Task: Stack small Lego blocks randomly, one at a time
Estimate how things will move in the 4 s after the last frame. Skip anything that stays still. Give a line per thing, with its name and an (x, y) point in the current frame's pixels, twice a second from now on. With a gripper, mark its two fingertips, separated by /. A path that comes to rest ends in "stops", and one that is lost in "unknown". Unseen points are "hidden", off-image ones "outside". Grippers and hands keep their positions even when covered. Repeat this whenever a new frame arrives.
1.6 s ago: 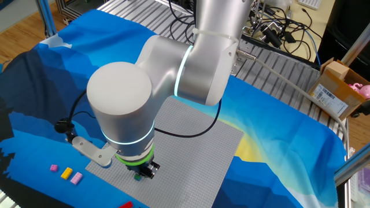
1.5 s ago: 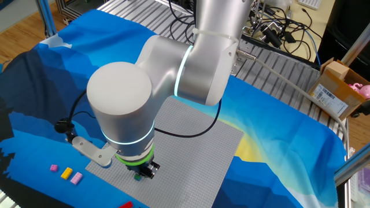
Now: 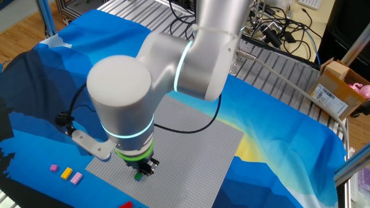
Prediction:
gripper: (145, 172)/(136, 166) (140, 169)/(139, 169) (140, 171)/(140, 171) (140, 168)/(140, 168) (139, 173)/(139, 173) (140, 170)/(140, 170) (139, 170)/(139, 170) (138, 165)/(138, 165) (139, 154)/(139, 154)

